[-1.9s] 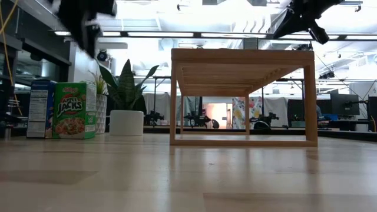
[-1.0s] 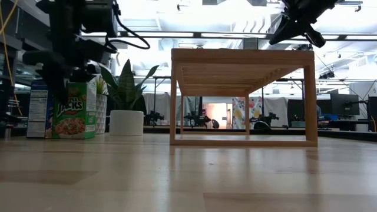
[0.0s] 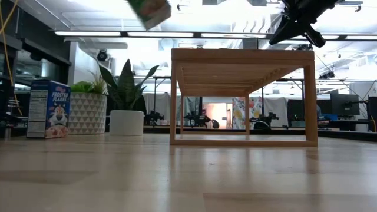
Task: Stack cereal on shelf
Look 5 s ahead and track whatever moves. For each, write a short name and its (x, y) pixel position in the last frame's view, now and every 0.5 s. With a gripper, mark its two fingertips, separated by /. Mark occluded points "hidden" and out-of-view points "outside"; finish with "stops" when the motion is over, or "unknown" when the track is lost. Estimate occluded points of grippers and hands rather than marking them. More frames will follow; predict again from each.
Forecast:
green Apple Jacks cereal box: (146, 3) (174, 12) (201, 22) (219, 28) (228, 31) (233, 32) (233, 32) (233, 32) (233, 32) (234, 33) (261, 18)
robot's left gripper: outside outside (211, 35)/(212, 31) (211, 38)/(212, 32) (210, 38)/(213, 29) (191, 23)/(196, 10) outside outside outside stops
robot's right gripper: (269, 44)/(269, 44) (261, 29)/(261, 29) outside outside/(246, 1) (245, 3)/(244, 18) outside/(247, 12) (242, 1)/(237, 10) (236, 17)/(231, 23) (236, 27)/(230, 33) (236, 29)/(232, 34) (256, 7)/(254, 15)

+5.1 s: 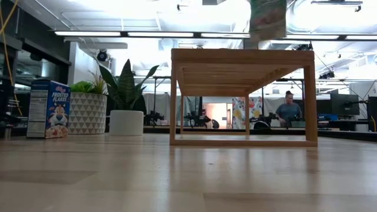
green Apple Jacks cereal box: (268, 15) (274, 23) (271, 34) (269, 37) (266, 38) (264, 38) stops
robot's right gripper: (266, 1)/(266, 10) (270, 16)/(280, 20) (263, 35)/(275, 37) (260, 41)/(272, 42) (257, 41)/(272, 42) (256, 41)/(275, 43) (256, 40)/(275, 43) (255, 39)/(274, 42) (260, 34)/(279, 38) (274, 4)/(288, 13) (280, 43)/(281, 43)

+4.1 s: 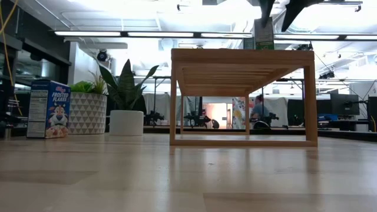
robot's left gripper: outside outside outside outside outside outside outside (60, 58)/(82, 55) (40, 85)/(67, 86) (42, 96)/(69, 97) (45, 97)/(65, 98)
robot's right gripper: (264, 29)/(281, 34) (280, 12)/(293, 17) (274, 41)/(274, 41) (267, 44)/(267, 44) (269, 43)/(269, 43) (267, 42)/(267, 42) (280, 32)/(280, 32) stops

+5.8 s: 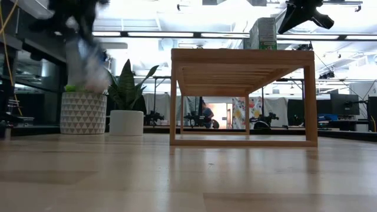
blue Frosted Flakes cereal box: (87, 65) (153, 35) (197, 21) (208, 33) (219, 45) (222, 47) stops
robot's left gripper: (83, 56)/(92, 52) outside (199, 26)/(204, 24) (214, 36)/(220, 33) (217, 49)/(222, 46) (214, 50)/(222, 46) (214, 49)/(224, 44) (212, 27)/(221, 19) (202, 42)/(203, 42) (206, 59)/(206, 59) (212, 57)/(212, 57)
robot's right gripper: (278, 33)/(278, 33) (278, 33)/(278, 33) (279, 34)/(279, 34) (272, 41)/(272, 41) (269, 40)/(269, 40) stops

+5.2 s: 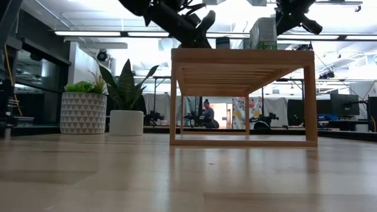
robot's left gripper: (215, 55)/(215, 55) (212, 51)/(212, 51) outside outside outside outside outside outside outside outside (215, 7)/(217, 2)

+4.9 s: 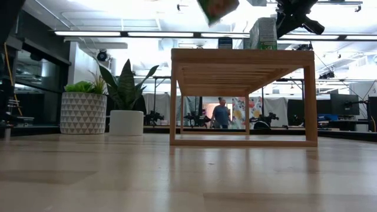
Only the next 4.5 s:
green Apple Jacks cereal box: (216, 1) (228, 29) (232, 26) (239, 37) (239, 37) (239, 37) (239, 37) (239, 37) (237, 37) (234, 38)
robot's left gripper: outside (225, 36)/(227, 34) (231, 33)/(232, 31) (230, 35)/(233, 31) (222, 7)/outside outside outside (233, 19)/(233, 19) (228, 44)/(228, 44) (225, 55)/(225, 55)

